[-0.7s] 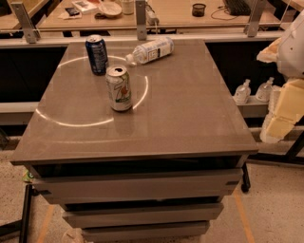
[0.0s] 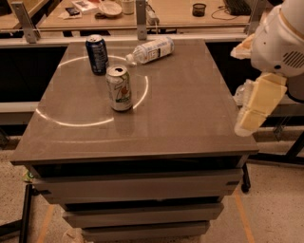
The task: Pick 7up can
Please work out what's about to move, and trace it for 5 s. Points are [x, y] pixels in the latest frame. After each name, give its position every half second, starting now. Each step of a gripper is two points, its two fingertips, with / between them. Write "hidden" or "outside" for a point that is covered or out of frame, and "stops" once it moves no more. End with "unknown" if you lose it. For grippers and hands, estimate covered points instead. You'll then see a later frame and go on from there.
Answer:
robot gripper: [241, 131]/[233, 54] [216, 125]/[212, 51] [191, 118]/[191, 49] [172, 114]/[180, 50] [166, 114]/[187, 56] [158, 100]/[187, 52] [150, 86]/[175, 43] [138, 84]/[152, 43] [128, 86]/[136, 47] [119, 90]/[125, 53] [113, 96]/[120, 60]

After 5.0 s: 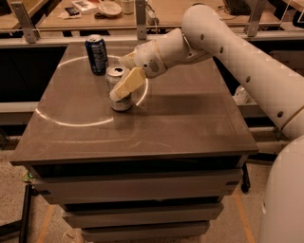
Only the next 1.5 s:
white and green 7up can: [119, 88] [119, 88] [119, 87] [126, 72]
robot gripper: [113, 96]/[120, 60] [112, 101]/[121, 67] [113, 96]/[117, 80] [119, 81]/[123, 65]

